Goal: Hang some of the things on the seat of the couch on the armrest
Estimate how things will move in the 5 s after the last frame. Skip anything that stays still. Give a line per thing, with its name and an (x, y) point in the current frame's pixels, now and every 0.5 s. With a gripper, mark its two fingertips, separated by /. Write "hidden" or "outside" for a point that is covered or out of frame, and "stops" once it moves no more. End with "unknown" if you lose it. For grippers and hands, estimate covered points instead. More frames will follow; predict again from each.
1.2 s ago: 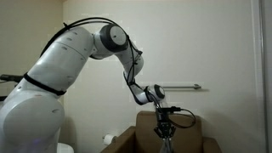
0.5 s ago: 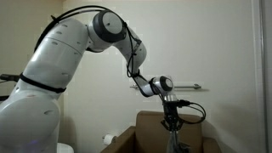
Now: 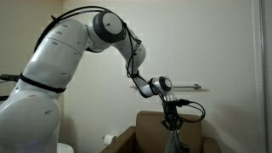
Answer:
gray towel: (176, 145) (184, 128) (195, 117) (212, 127) (210, 135) (211, 140) (210, 146) (219, 149) (228, 149) (216, 150) (218, 151)
gripper: (176, 139)/(175, 139) (185, 103)/(183, 104) (201, 82)/(200, 83) (209, 97)/(208, 97) (216, 111)/(214, 111) (217, 119)/(215, 118) (216, 140)/(214, 139) (237, 151)/(235, 150) (251, 149)/(249, 149) (228, 151)/(226, 151) outside

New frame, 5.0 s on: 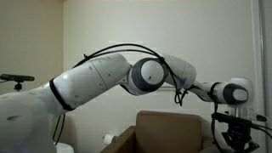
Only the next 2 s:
gripper: outside outside (242, 148)/(223, 141) (238, 122)/(219, 118) (214, 118)/(198, 117)

